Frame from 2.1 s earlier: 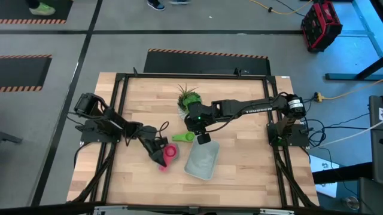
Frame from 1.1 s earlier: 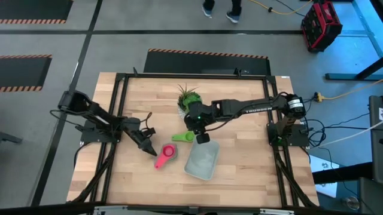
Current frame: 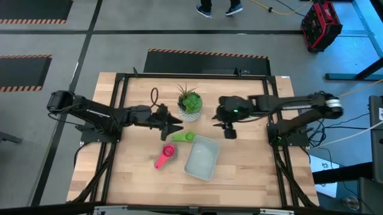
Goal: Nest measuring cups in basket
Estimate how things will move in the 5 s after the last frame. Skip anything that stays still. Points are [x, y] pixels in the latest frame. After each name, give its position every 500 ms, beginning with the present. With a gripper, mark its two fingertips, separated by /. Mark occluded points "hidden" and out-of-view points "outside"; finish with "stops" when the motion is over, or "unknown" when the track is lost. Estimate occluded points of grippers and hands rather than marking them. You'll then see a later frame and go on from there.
robot's left gripper: [183, 123]/[183, 128] [190, 102]/[192, 108] [183, 119]/[185, 126] [188, 132]/[189, 140] [189, 130]/[190, 137] [189, 130]/[190, 136] [187, 130]/[189, 137] [186, 131]/[189, 137] [185, 132]/[188, 137] [186, 134]/[187, 135] [187, 133]/[187, 133]
robot's right gripper: [213, 125]/[212, 119] [221, 128]/[220, 122] stops

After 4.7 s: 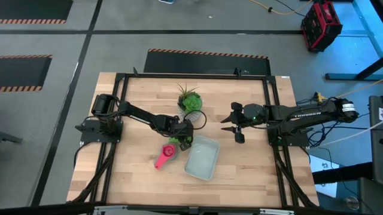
green measuring cup: [181, 139] [180, 134] [172, 129] [169, 142] [166, 153] [167, 155] stops
robot's left gripper: [187, 135]/[187, 135] [186, 130]/[186, 130] [179, 125]/[179, 125] [171, 140]/[171, 140] [165, 146]/[166, 146] [166, 149]/[166, 149] [166, 149]/[166, 149] [164, 148]/[168, 149] [164, 148]/[169, 149] [164, 148]/[170, 149] [163, 151]/[169, 152]

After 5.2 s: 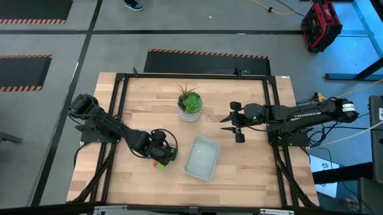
robot's left gripper: [162, 150]/[170, 152] [160, 150]/[171, 153] [161, 149]/[172, 153] [166, 150]/[175, 156] [158, 158]/[166, 166] [151, 149]/[156, 158] [156, 150]/[159, 155] [157, 152]/[159, 156] [157, 155]/[159, 159] [159, 158]/[161, 162] [163, 161]/[164, 165]

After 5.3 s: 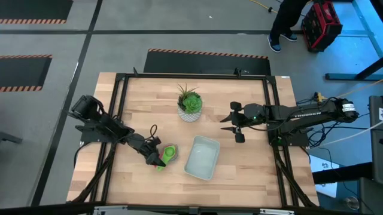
green measuring cup: [167, 156] [167, 156] [167, 156] [167, 156] [168, 155] [168, 155] [168, 157] [170, 156] [178, 152] [191, 149] [200, 148]
stack of nested measuring cups with pink top: [168, 154] [168, 154] [168, 154] [168, 154] [169, 154] [168, 154] [168, 155] [169, 154] [177, 151] [190, 147] [198, 146]
robot's left gripper: [165, 162]/[166, 166] [166, 163]/[166, 166] [167, 162]/[167, 166] [167, 162]/[167, 166] [167, 161]/[168, 165] [166, 163]/[167, 166] [166, 164]/[167, 166] [167, 164]/[167, 165] [174, 158]/[174, 158] [195, 158]/[194, 159] [199, 156]/[200, 156]

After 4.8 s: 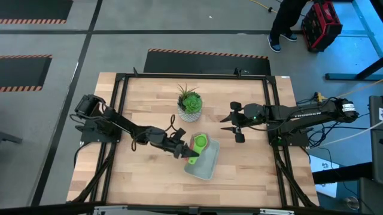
green measuring cup: [199, 146] [202, 149] [204, 152] [203, 152] [203, 153] [203, 152] [201, 152] [199, 153] [200, 153] stops
stack of nested measuring cups with pink top: [197, 145] [200, 148] [202, 150] [201, 151] [201, 152] [201, 152] [198, 152] stops
robot's left gripper: [199, 155]/[199, 156] [202, 157]/[202, 157] [204, 160]/[204, 160] [202, 160]/[203, 160] [202, 160]/[203, 160] [202, 160]/[204, 159] [201, 161]/[203, 160] [199, 163]/[201, 163] stops
robot's right gripper: [221, 128]/[220, 122] [221, 128]/[220, 122] [221, 128]/[220, 122] [221, 128]/[220, 122] [221, 128]/[220, 122] [221, 128]/[220, 122] [221, 128]/[220, 122] [221, 128]/[220, 122] [221, 129]/[220, 123] [222, 142]/[219, 136] [215, 147]/[213, 141]

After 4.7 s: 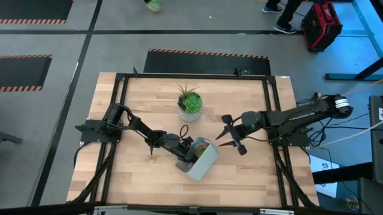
robot's right gripper: [219, 145]/[216, 139] [216, 150]/[213, 144] [216, 149]/[214, 143] [217, 149]/[215, 144] [216, 149]/[214, 143] [213, 146]/[212, 140] [212, 145]/[211, 139] [213, 146]/[212, 140] [215, 144]/[213, 138] [212, 145]/[211, 139] [210, 147]/[209, 141]

